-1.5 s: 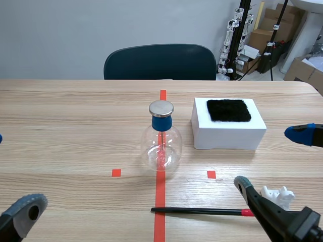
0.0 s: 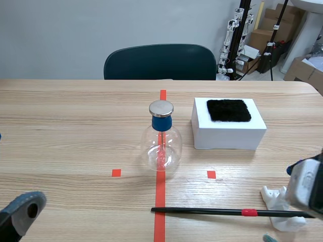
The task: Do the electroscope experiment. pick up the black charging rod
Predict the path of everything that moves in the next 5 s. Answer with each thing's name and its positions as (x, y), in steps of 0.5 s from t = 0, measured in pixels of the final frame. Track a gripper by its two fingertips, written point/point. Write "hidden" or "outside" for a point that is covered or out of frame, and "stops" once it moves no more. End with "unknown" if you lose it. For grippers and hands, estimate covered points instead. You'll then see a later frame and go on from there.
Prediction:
left gripper: (1, 136)/(43, 196) (13, 152)/(45, 210) (25, 167)/(46, 224) (30, 165)/(49, 219) (31, 162)/(51, 216) (24, 166)/(44, 220) (14, 178)/(34, 229) (15, 185)/(36, 235) (16, 188)/(36, 239) (16, 192)/(35, 241) (17, 193)/(36, 241)
right gripper: (288, 171)/(264, 236) (278, 167)/(271, 234) (269, 164)/(278, 232) (265, 171)/(278, 239) (260, 178)/(271, 240) (251, 185)/(259, 240) (247, 189)/(251, 237) (247, 192)/(251, 230) (246, 201)/(249, 219) (245, 205)/(247, 215) (247, 203)/(249, 213)

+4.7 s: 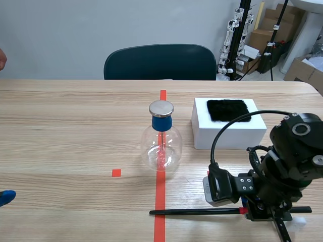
black charging rod with red band: (231, 211) (238, 205) (250, 183) (247, 149) (237, 118) (237, 110) (237, 107) stops
right gripper: (244, 205)/(246, 215) (254, 199)/(255, 209) (269, 180)/(270, 191) (267, 146)/(266, 159) (259, 115)/(254, 129) (260, 107)/(254, 122) (260, 104)/(254, 119) stops

